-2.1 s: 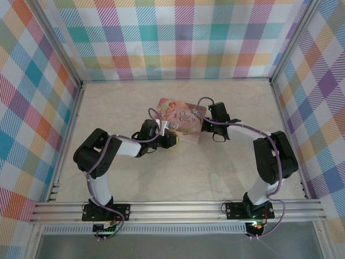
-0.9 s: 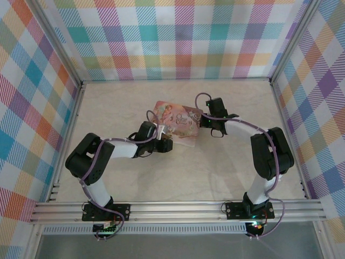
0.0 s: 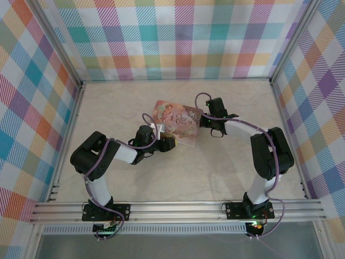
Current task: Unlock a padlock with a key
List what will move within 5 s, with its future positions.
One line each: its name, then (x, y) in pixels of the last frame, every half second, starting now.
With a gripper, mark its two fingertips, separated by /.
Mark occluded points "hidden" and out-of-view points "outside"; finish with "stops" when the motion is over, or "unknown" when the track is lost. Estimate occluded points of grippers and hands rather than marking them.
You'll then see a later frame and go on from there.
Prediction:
robot's left gripper: (172, 139)/(177, 140) (174, 140)/(178, 142) (172, 142)/(176, 143) (175, 141)/(179, 142) (174, 141)/(177, 141) (172, 140)/(173, 140) (172, 141)/(173, 141) (174, 142)/(175, 142) (174, 140)/(175, 140) (175, 137)/(176, 137) (177, 133)/(178, 133)
robot's right gripper: (204, 118)/(205, 118) (204, 119)/(204, 119) (203, 119)/(203, 119) (203, 119)/(203, 119) (203, 119)/(203, 119) (203, 119)/(203, 119) (202, 118)/(202, 118) (196, 112)/(197, 112) (204, 114)/(205, 114) (211, 121)/(212, 121) (209, 130)/(210, 130)

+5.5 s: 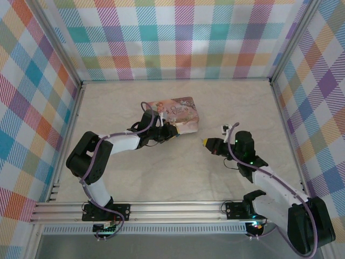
robot's right gripper: (205, 139)/(205, 139) (195, 140)/(195, 140) (189, 138)/(189, 138) (186, 135)/(186, 135) (185, 134)/(185, 134) (184, 135)/(184, 135) (184, 134)/(184, 134) stops

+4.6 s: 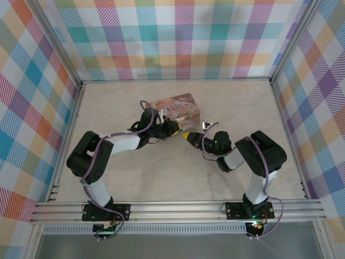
pink illustrated tin box: (175, 115) (174, 114) (174, 113) (174, 113) (174, 112) (174, 112) (176, 113) (177, 114) (180, 118) (182, 120) (182, 122)
small blue padlock: (181, 130) (181, 129) (181, 128) (181, 128) (181, 128) (181, 128) (182, 130) (183, 132) (184, 137) (183, 139) (181, 140)
small silver key: (183, 133) (183, 132) (183, 132) (183, 131) (183, 131) (183, 131) (184, 133) (185, 135) (185, 141) (184, 142) (182, 142)
robot's left gripper: (181, 127)/(182, 126) (181, 126)/(182, 125) (182, 125)/(182, 124) (181, 125)/(182, 124) (181, 125)/(182, 124) (182, 125)/(183, 124) (182, 125)/(183, 124) (182, 127)/(183, 127) (185, 135)/(186, 135) (185, 136)/(186, 135) (183, 136)/(184, 136)
robot's right gripper: (185, 133)/(185, 133) (185, 131)/(185, 132) (187, 130)/(187, 130) (187, 129)/(187, 130) (186, 129)/(186, 129) (185, 127)/(185, 127) (185, 127)/(185, 128) (185, 129)/(185, 130) (191, 136)/(192, 138) (198, 139)/(201, 140) (195, 143)/(200, 143)

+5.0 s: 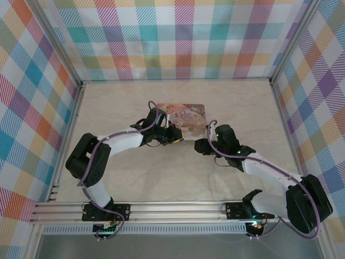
robot's left gripper: (183, 136)/(184, 136) (183, 137)/(184, 137) (183, 137)/(184, 137) (183, 137)/(184, 137) (182, 137)/(184, 136) (181, 138)/(183, 137) (175, 144)/(180, 142) (167, 138)/(173, 136) (155, 134)/(162, 131) (150, 134)/(159, 131) (154, 129)/(163, 126)
robot's right gripper: (195, 143)/(200, 143) (186, 145)/(192, 143) (181, 143)/(187, 140) (179, 142)/(185, 139) (183, 141)/(183, 141) (182, 143)/(182, 143) (181, 151)/(181, 151) stops

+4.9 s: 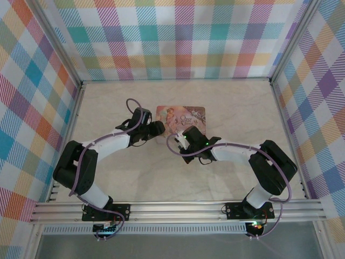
robot's left gripper: (154, 130)/(162, 127) (155, 129)/(163, 126) (155, 127)/(163, 124) (150, 127)/(160, 124) (146, 150)/(156, 147) (149, 154)/(159, 152) (149, 154)/(159, 152) (149, 156)/(159, 154) (148, 156)/(158, 154) (147, 153)/(157, 151) (147, 149)/(157, 147)
robot's right gripper: (183, 151)/(183, 151) (185, 150)/(185, 150) (186, 149)/(186, 149) (186, 148)/(186, 148) (186, 148)/(186, 148) (187, 147)/(187, 146) (187, 145)/(187, 145) (186, 145)/(186, 144) (182, 142)/(182, 142) (185, 137)/(186, 137) (202, 131)/(202, 131)

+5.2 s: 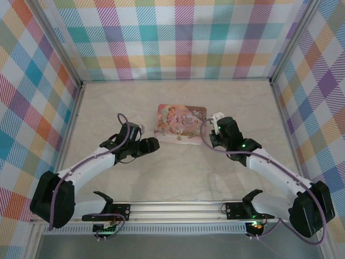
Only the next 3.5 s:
robot's left gripper: (147, 147)/(158, 144) (147, 144)/(159, 141) (147, 144)/(159, 141) (147, 144)/(159, 141) (146, 142)/(158, 139) (131, 130)/(148, 125) (104, 125)/(123, 121) (100, 131)/(119, 127)
robot's right gripper: (216, 128)/(217, 128) (234, 137)/(234, 137) (231, 136)/(232, 136) (230, 136)/(230, 136) (228, 131)/(235, 132) (224, 121)/(243, 124) (232, 122)/(252, 124) (232, 126)/(251, 127)

